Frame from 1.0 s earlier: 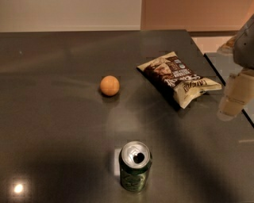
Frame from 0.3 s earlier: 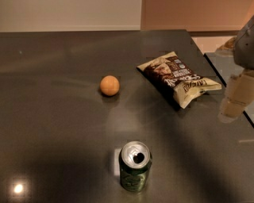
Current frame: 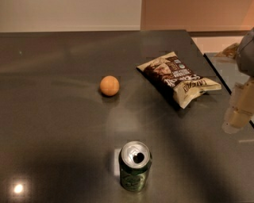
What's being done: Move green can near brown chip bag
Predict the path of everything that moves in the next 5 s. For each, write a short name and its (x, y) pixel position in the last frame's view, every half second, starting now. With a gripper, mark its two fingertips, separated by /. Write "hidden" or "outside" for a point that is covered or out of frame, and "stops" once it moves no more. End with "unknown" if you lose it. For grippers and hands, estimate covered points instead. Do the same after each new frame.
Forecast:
green can: (135, 166) (135, 166) (135, 166) (135, 166) (135, 166) (135, 166) (134, 164) (142, 145) (155, 119) (161, 98) (163, 90)
robot gripper: (215, 57)/(228, 130) (198, 73)/(223, 152) (186, 84)/(218, 168) (155, 101)/(183, 189) (131, 115)/(156, 201) (123, 126)/(147, 199) (119, 143)/(130, 185) (130, 126)/(137, 159) (144, 101)/(148, 128) (152, 79)/(153, 104) (155, 71)/(155, 94)

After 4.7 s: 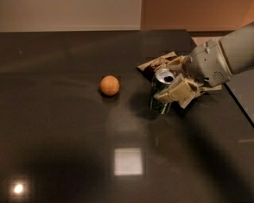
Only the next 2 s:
robot gripper: (154, 71)/(155, 96) (155, 70)/(156, 94) (156, 69)/(156, 91) (158, 68)/(157, 94) (167, 59)/(164, 104)

